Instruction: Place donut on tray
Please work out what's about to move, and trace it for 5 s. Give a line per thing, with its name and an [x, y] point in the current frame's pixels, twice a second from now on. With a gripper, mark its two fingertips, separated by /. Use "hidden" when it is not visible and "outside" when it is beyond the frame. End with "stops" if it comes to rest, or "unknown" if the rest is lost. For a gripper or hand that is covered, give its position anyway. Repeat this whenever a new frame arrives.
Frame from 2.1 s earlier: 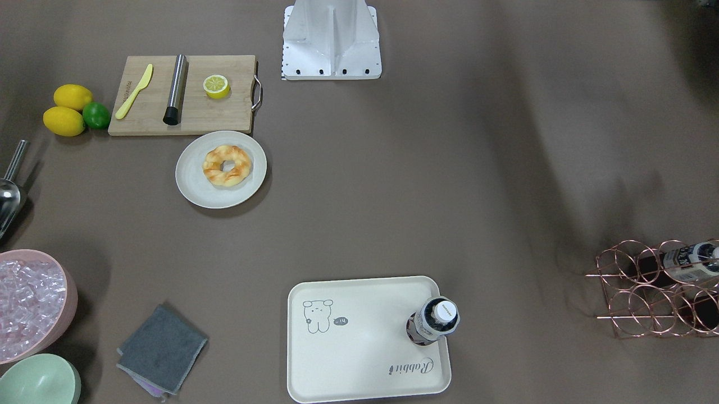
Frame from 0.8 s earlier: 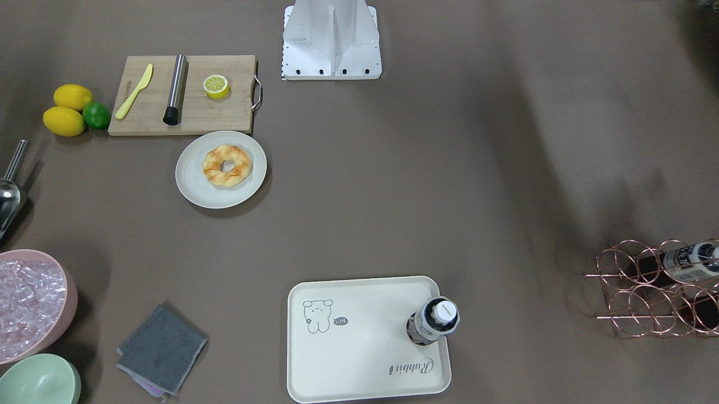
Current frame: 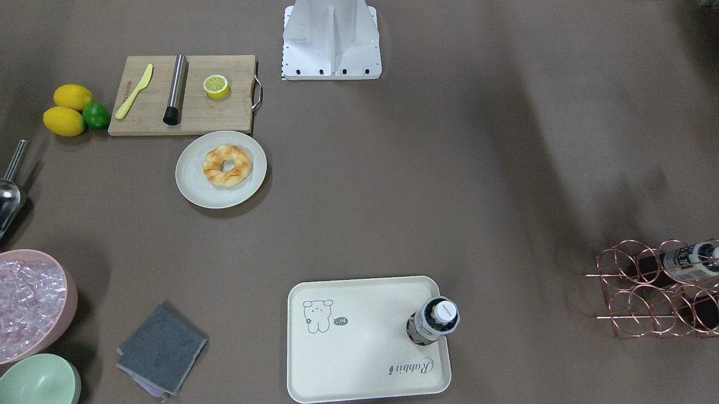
black robot gripper: outside outside outside outside outside outside [143, 169]/[138, 177] [164, 167]/[160, 175] [190, 167]/[185, 174] [192, 170]/[188, 178] [186, 174]/[183, 180]

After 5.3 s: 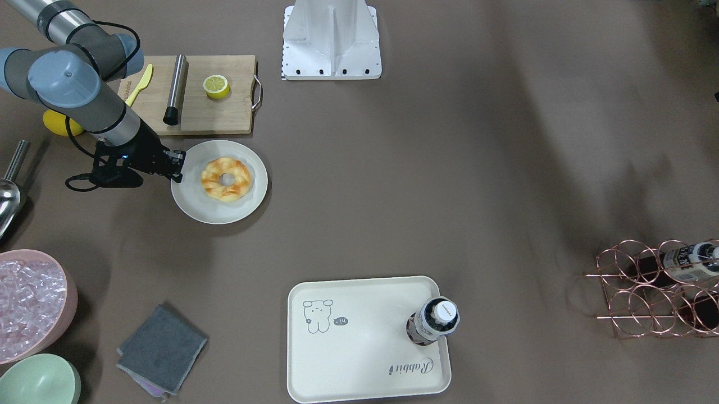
white plate with donut: [219, 182] [242, 213] [265, 245] [291, 277] [330, 313] [357, 338] stops
black robot gripper: [182, 177]/[180, 182] [207, 200]/[204, 205] [232, 224]/[228, 229] [259, 248]/[256, 253] [306, 277]/[301, 281] [329, 292]/[322, 297] [301, 278]/[294, 284] [273, 263]/[265, 272] [257, 256]/[249, 265] outside outside

